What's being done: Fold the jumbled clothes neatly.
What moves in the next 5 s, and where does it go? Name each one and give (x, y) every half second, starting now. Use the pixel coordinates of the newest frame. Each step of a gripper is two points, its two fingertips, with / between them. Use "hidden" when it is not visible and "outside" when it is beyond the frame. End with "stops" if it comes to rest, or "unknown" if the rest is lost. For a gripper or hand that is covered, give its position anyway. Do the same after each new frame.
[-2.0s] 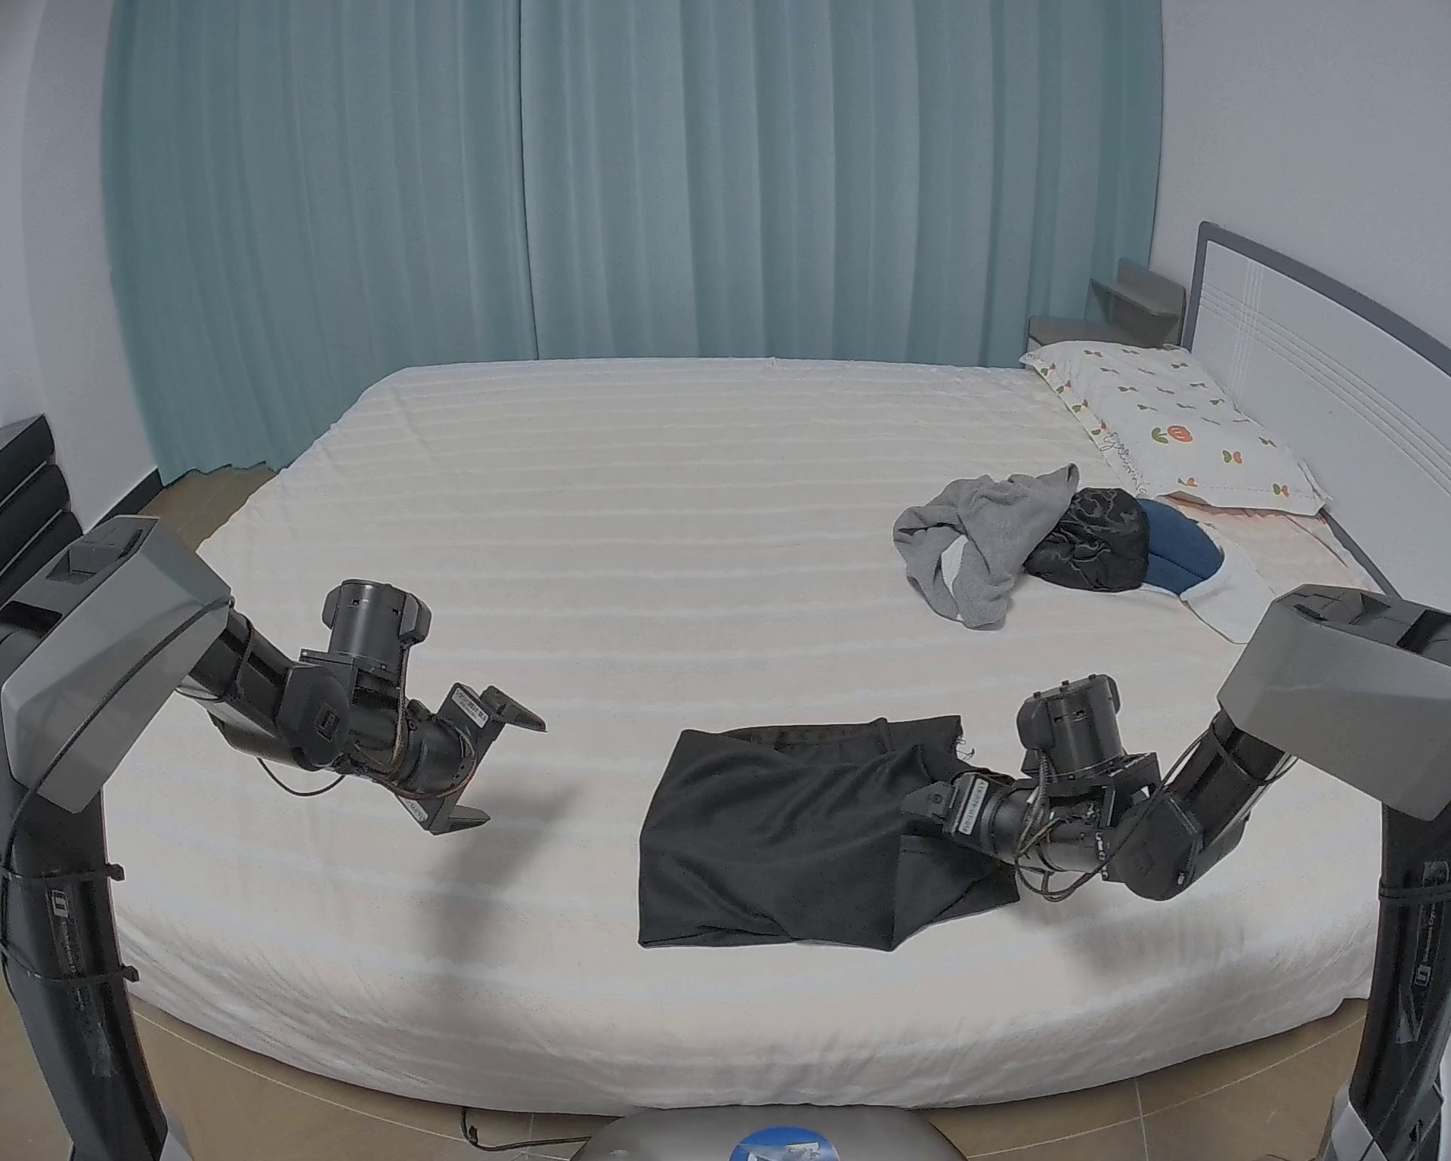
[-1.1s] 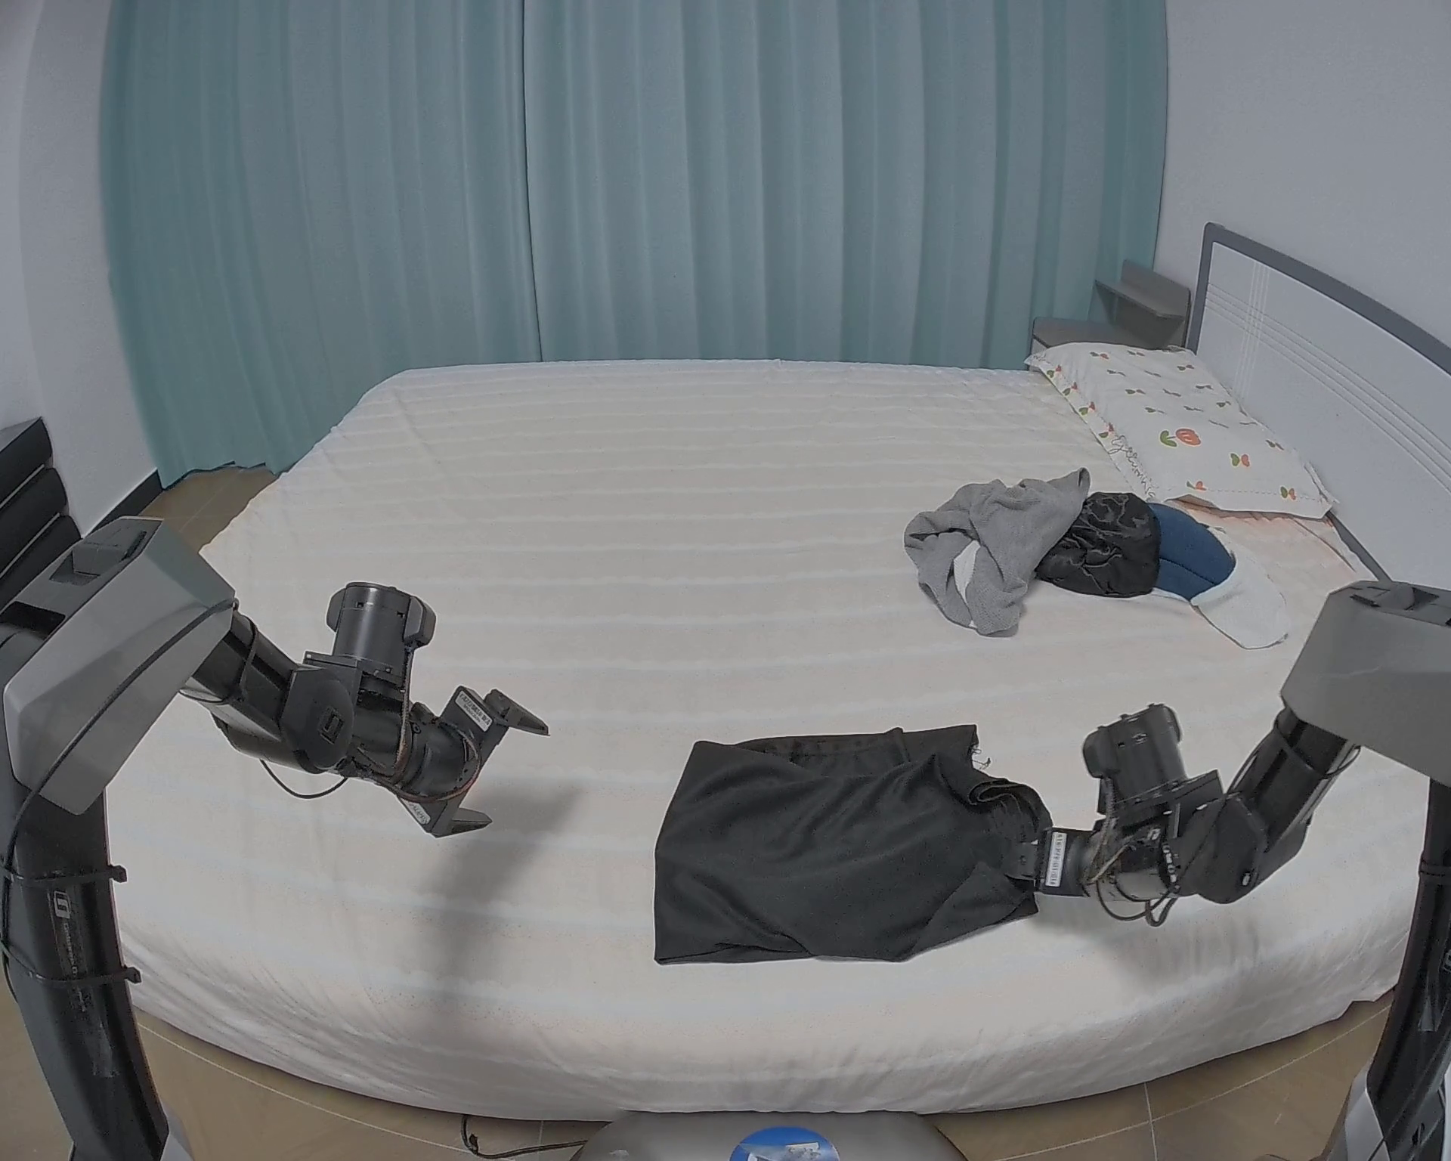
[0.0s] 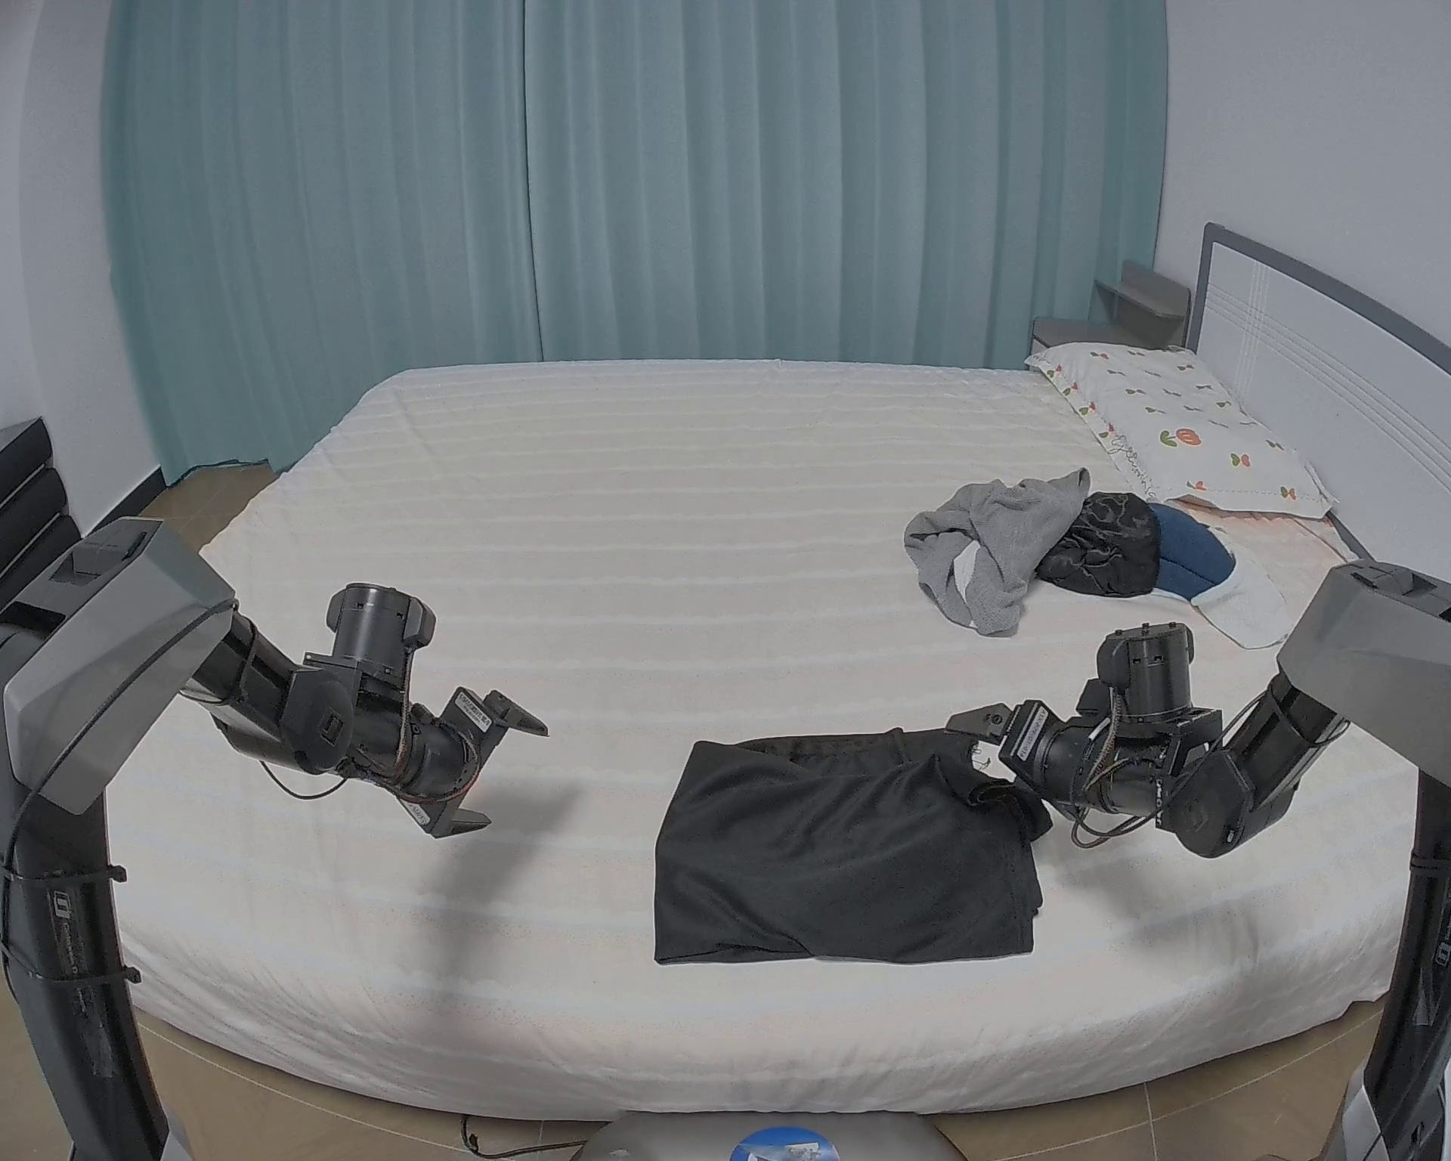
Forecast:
black folded trousers: (843, 850) (843, 850) (846, 850) (856, 847) (859, 844) (855, 845) (851, 839) (847, 822) (843, 805) stops
robot's right gripper: (959, 713)/(1023, 769) (941, 718)/(997, 778) (978, 748)/(981, 751) (1024, 707)/(1027, 710) (1019, 706)/(1031, 722) (1007, 757)/(1057, 810) (987, 847)/(1048, 870) (981, 828)/(1041, 847) (995, 843)/(1018, 850) (1039, 850)/(1042, 851) (1047, 855)/(1052, 856)

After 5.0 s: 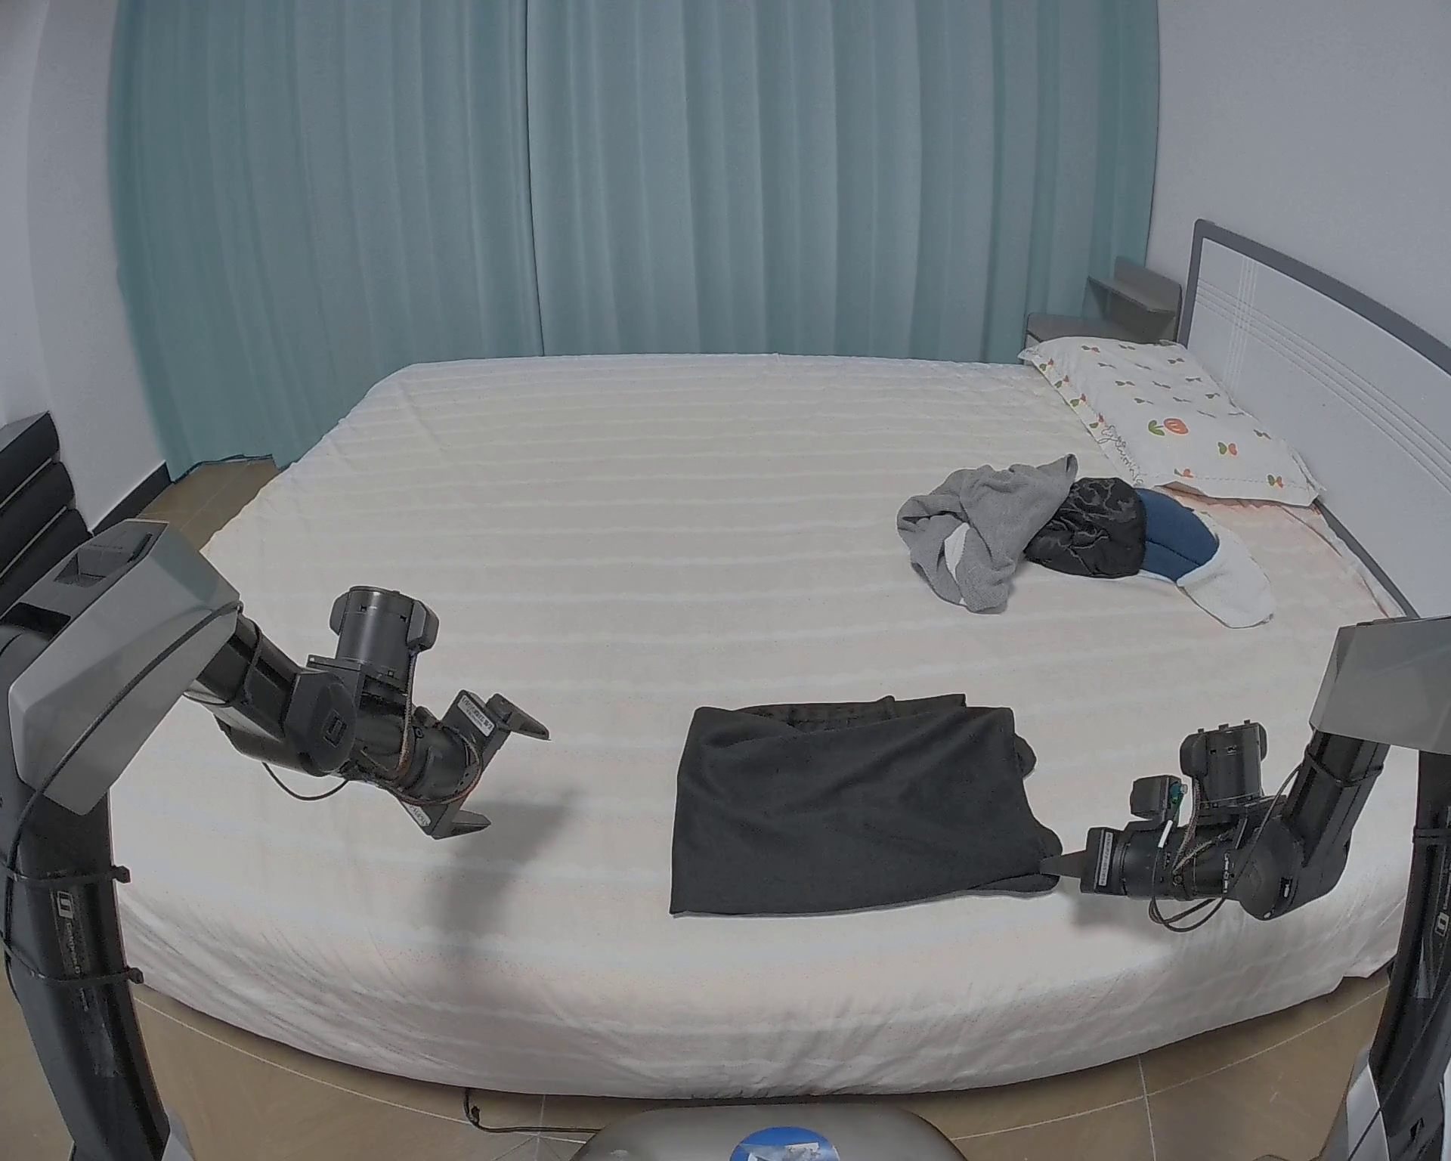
black folded trousers: (855, 807) (858, 827) (841, 838) (797, 849) (782, 870) stops
robot's left gripper: (488, 820)/(544, 737) (488, 817)/(543, 734) (507, 819)/(564, 735) (514, 816)/(572, 732) (533, 805)/(597, 725) (587, 783)/(660, 719) (617, 772)/(642, 751) (615, 765)/(618, 761) (604, 768)/(607, 764) (600, 769)/(604, 766) (567, 794)/(635, 729)
robot's right gripper: (1047, 855)/(1052, 856) (1019, 805)/(1077, 830) (1019, 763)/(1071, 800) (1004, 754)/(1059, 798) (962, 742)/(1016, 795) (933, 741)/(991, 791) (905, 730)/(965, 780) (920, 750)/(943, 768) (949, 728)/(952, 731) (950, 727)/(954, 730) (930, 714)/(991, 764)

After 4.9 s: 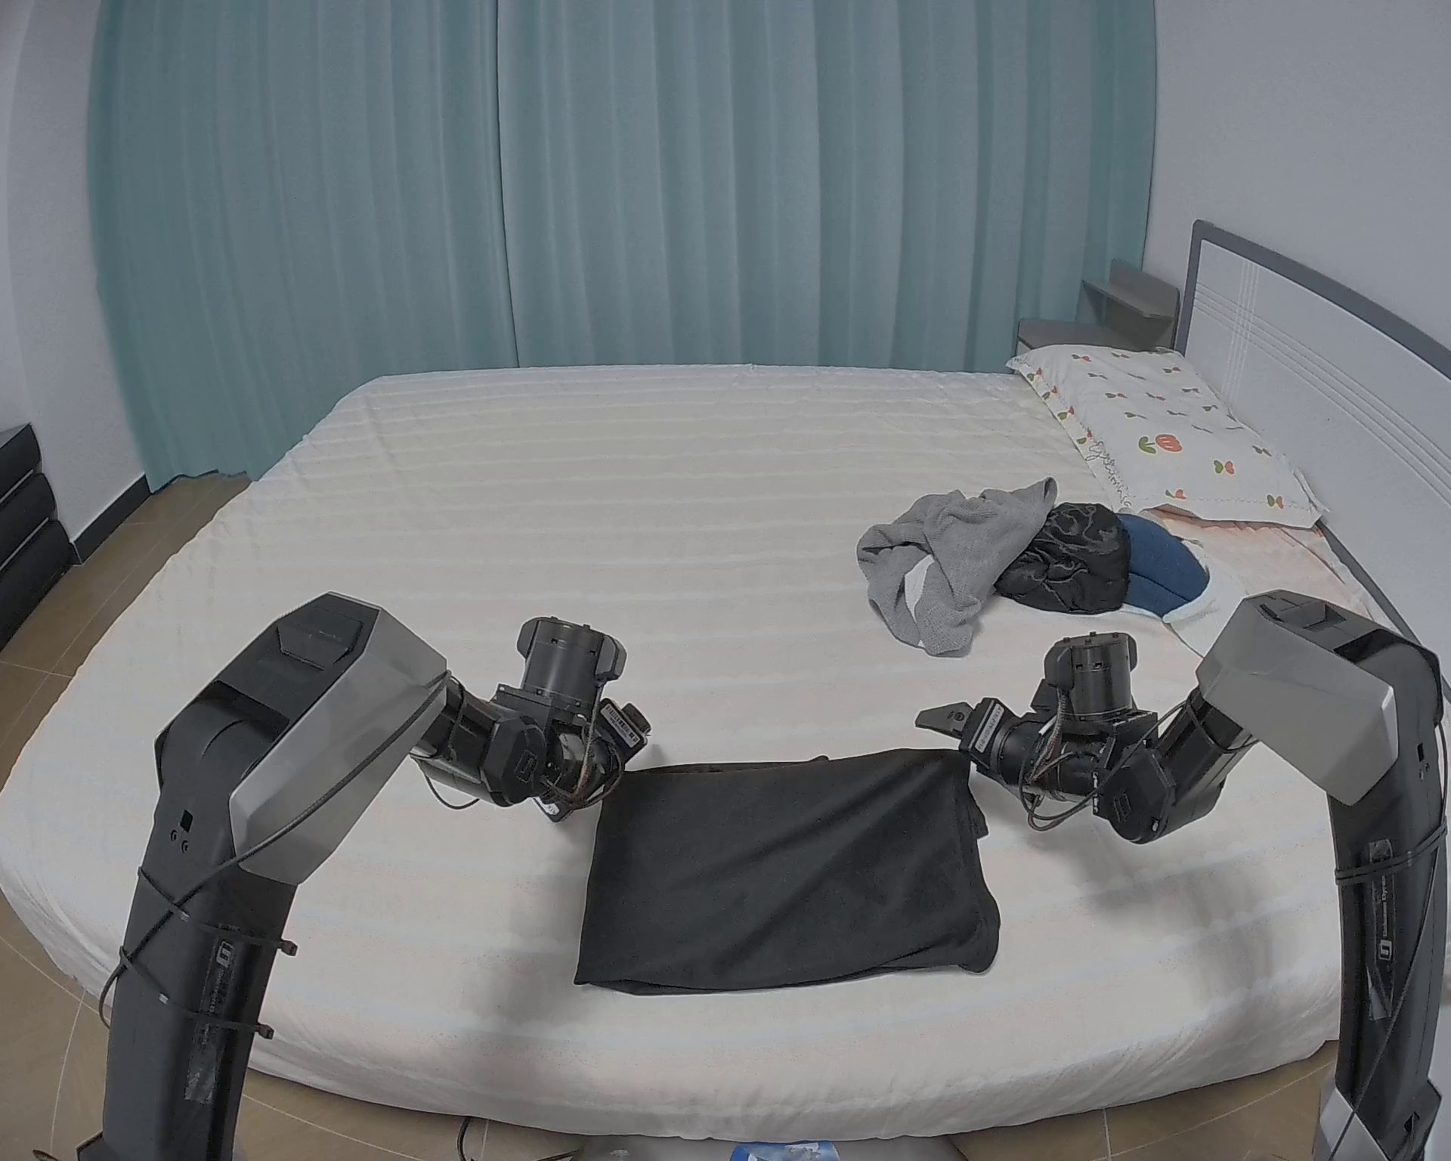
robot's left gripper: (571, 793)/(636, 734) (549, 793)/(612, 722) (519, 777)/(578, 704) (519, 777)/(578, 705) (519, 777)/(578, 705) (521, 778)/(580, 705) (533, 780)/(594, 708) (534, 779)/(595, 707) (556, 787)/(621, 716) (594, 785)/(653, 734) (613, 764)/(618, 760)
robot's right gripper: (926, 709)/(983, 755) (954, 835)/(1020, 876) (941, 889)/(997, 912) (994, 929)/(998, 930) (1009, 937)/(1014, 937) (988, 829)/(1056, 854) (948, 711)/(997, 771) (936, 724)/(974, 771) (968, 753)/(971, 756) (972, 755)/(974, 758) (980, 745)/(982, 748)

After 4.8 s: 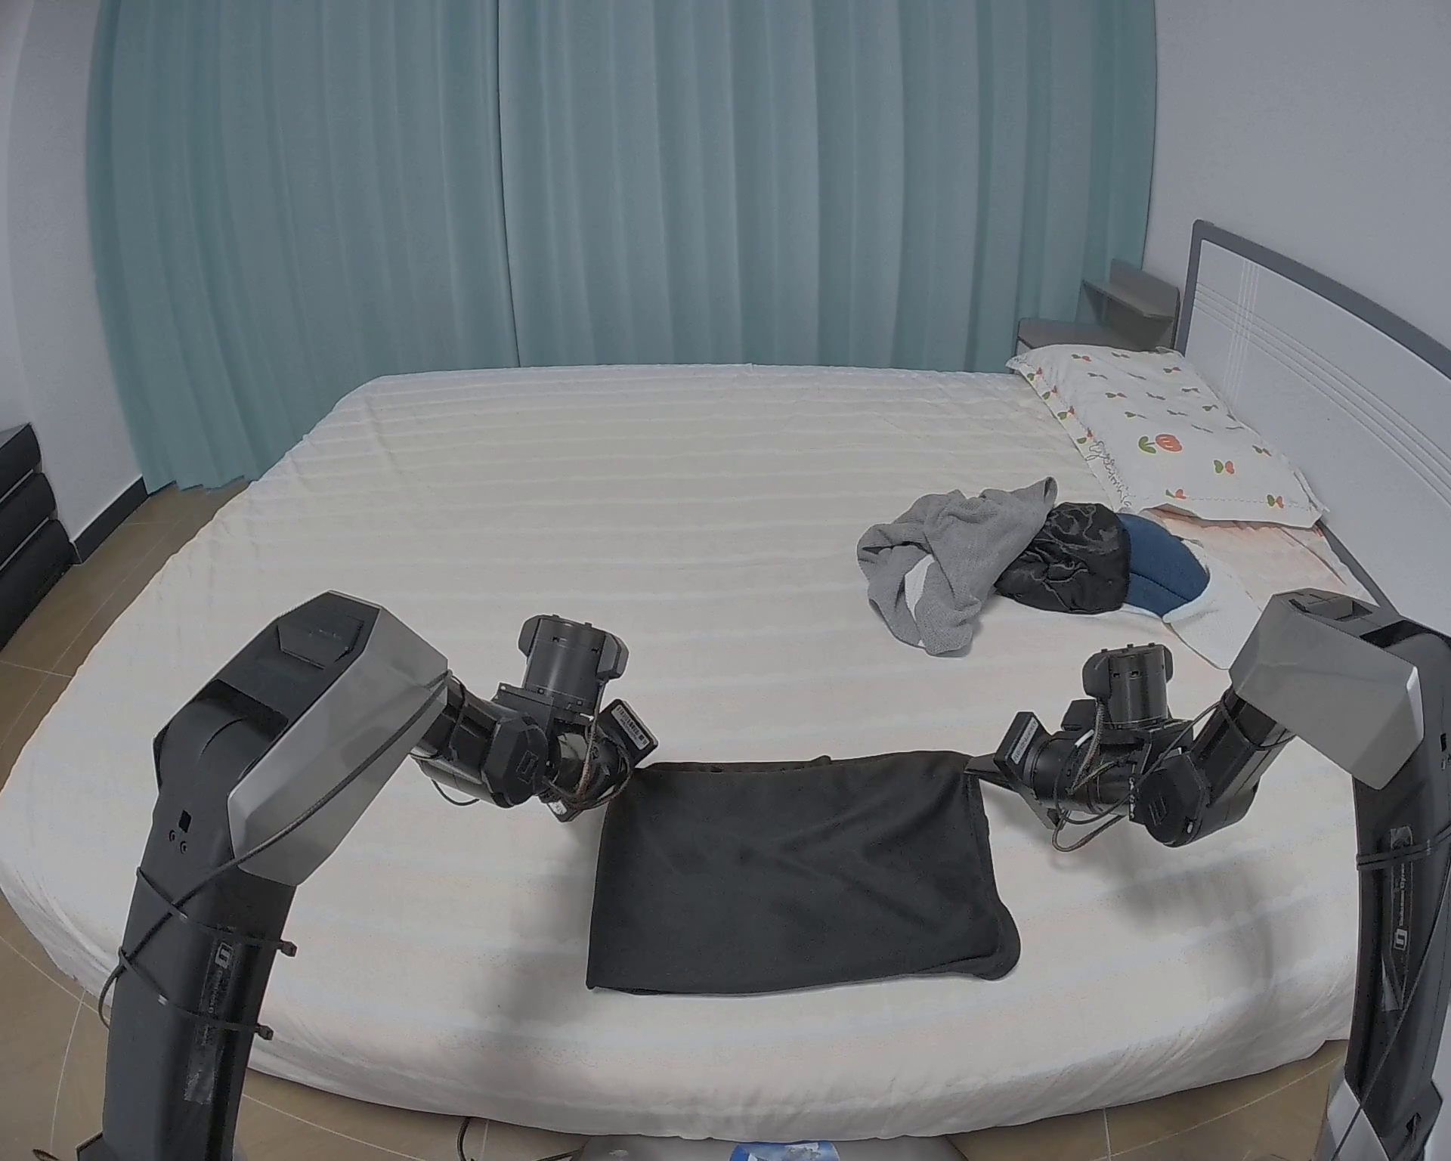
black folded trousers: (796, 873) (796, 872) (796, 871) (796, 859) (796, 846) stops
robot's left gripper: (621, 765)/(626, 761) (608, 763)/(612, 758) (582, 790)/(644, 733) (565, 807)/(634, 741) (569, 823)/(640, 754) (578, 822)/(658, 771) (594, 833)/(677, 792) (615, 822)/(655, 802) (628, 821)/(633, 818) stops
robot's right gripper: (973, 756)/(975, 759) (984, 745)/(987, 749) (968, 736)/(996, 769) (964, 770)/(1013, 825) (971, 797)/(1020, 848) (968, 808)/(1017, 858) stops

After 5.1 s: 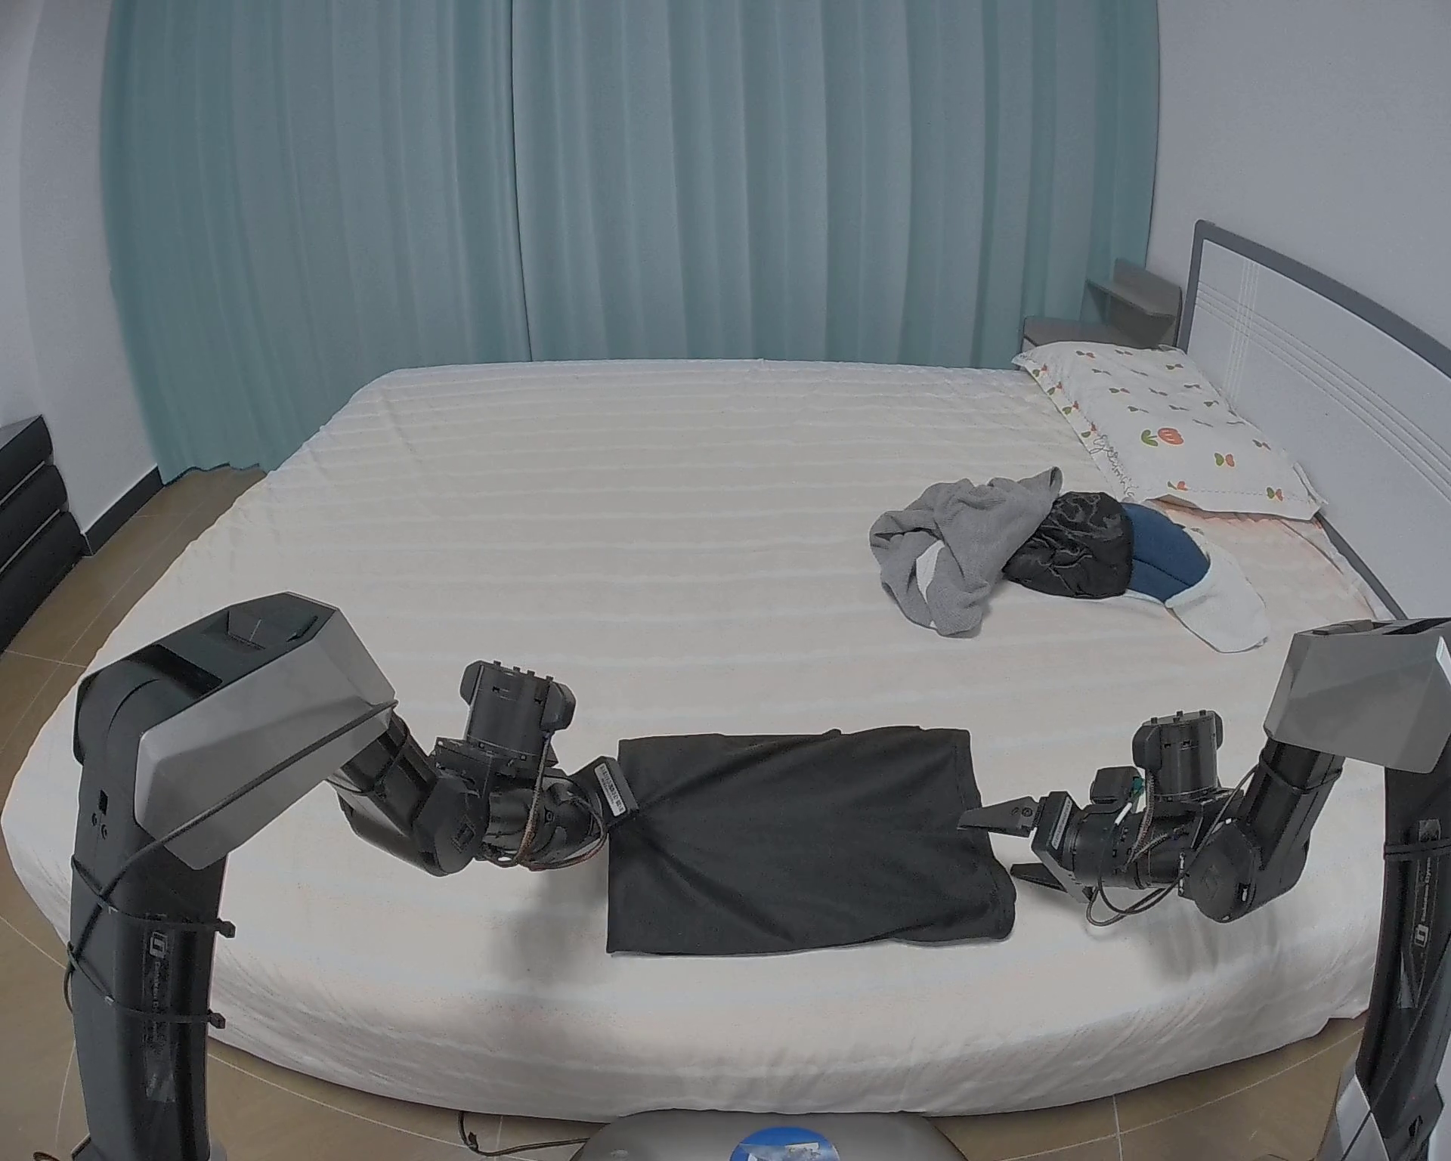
robot's left gripper: (620, 816)/(625, 813) (613, 817)/(617, 814) (607, 819)/(611, 816) (606, 821)/(611, 818) (610, 836)/(615, 833) (577, 856)/(648, 816) (541, 826)/(621, 771) (401, 695)/(487, 617) (167, 642)/(258, 567) (27, 739)/(102, 695) outside
robot's right gripper: (966, 810)/(1014, 860) (967, 807)/(1015, 857) (967, 807)/(1015, 857) (967, 807)/(1015, 857) (967, 808)/(1015, 858) (967, 809)/(1015, 858) (981, 801)/(1034, 850) (1095, 683)/(1162, 721) (1272, 682)/(1336, 694) (1330, 898)/(1399, 856) (1379, 996)/outside

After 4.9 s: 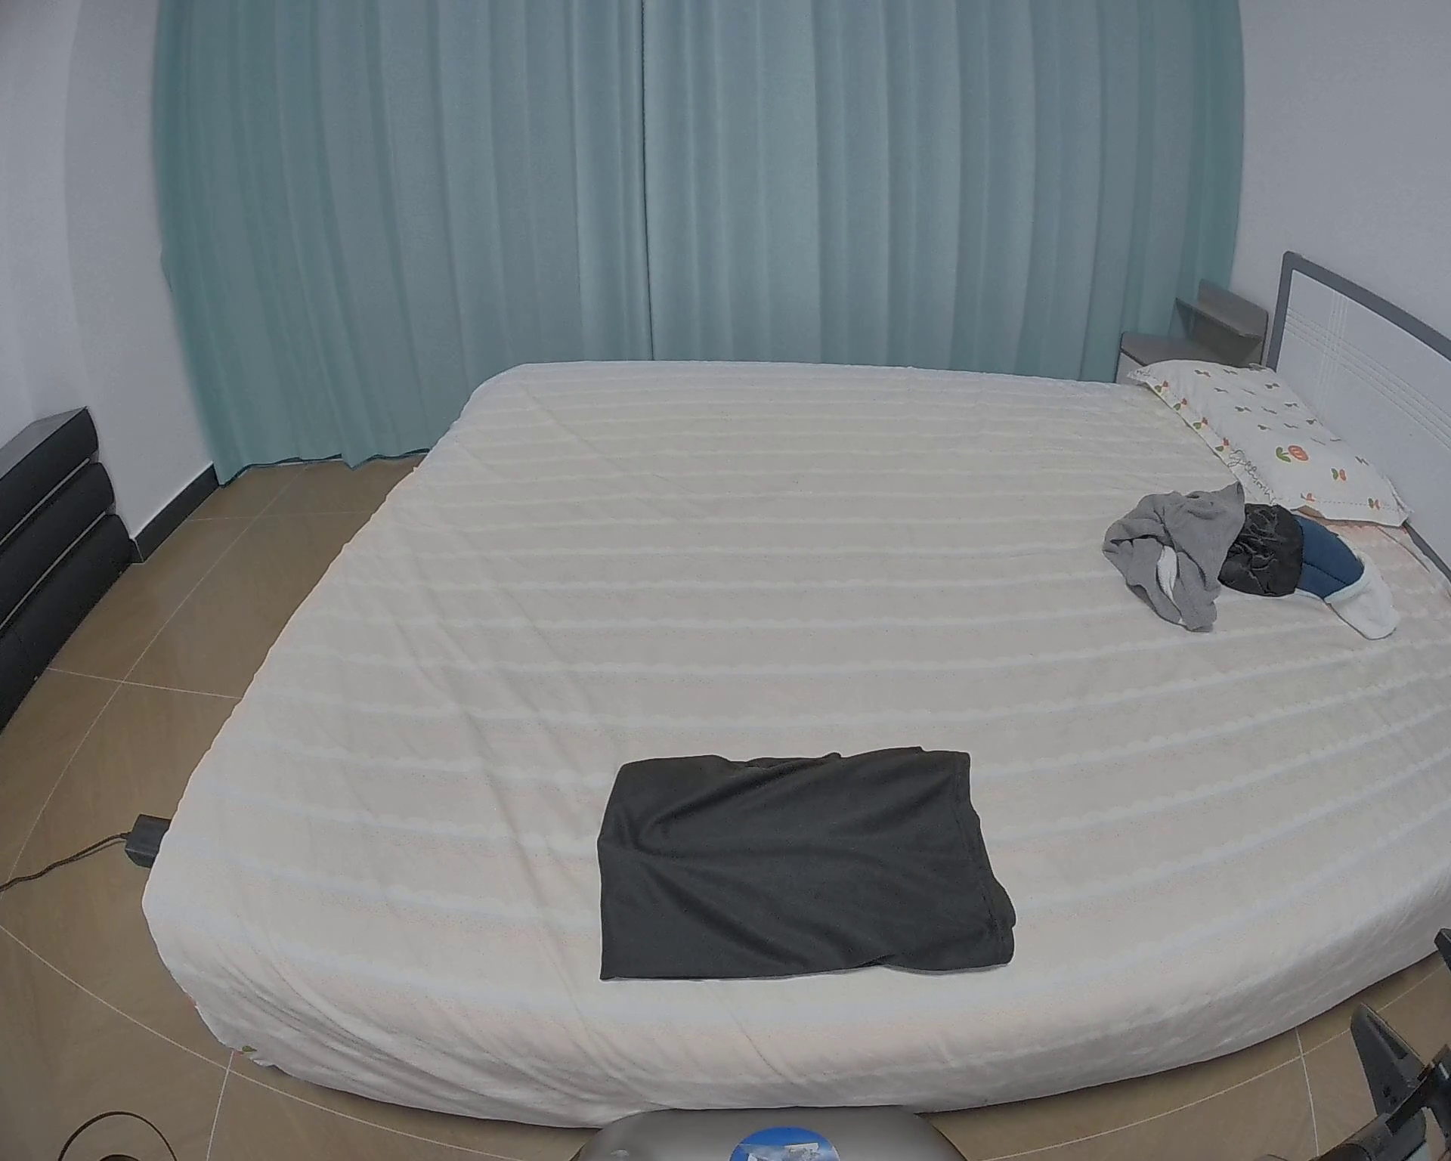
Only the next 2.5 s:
robot's left gripper: outside outside outside (32, 955)/(116, 978) (66, 968)/(166, 1018) (78, 972)/(181, 1030)
robot's right gripper: (1367, 994)/(1442, 926) (1418, 953)/outside (1408, 930)/outside (1391, 948)/outside (1368, 970)/(1447, 918) (1361, 978)/(1438, 924)

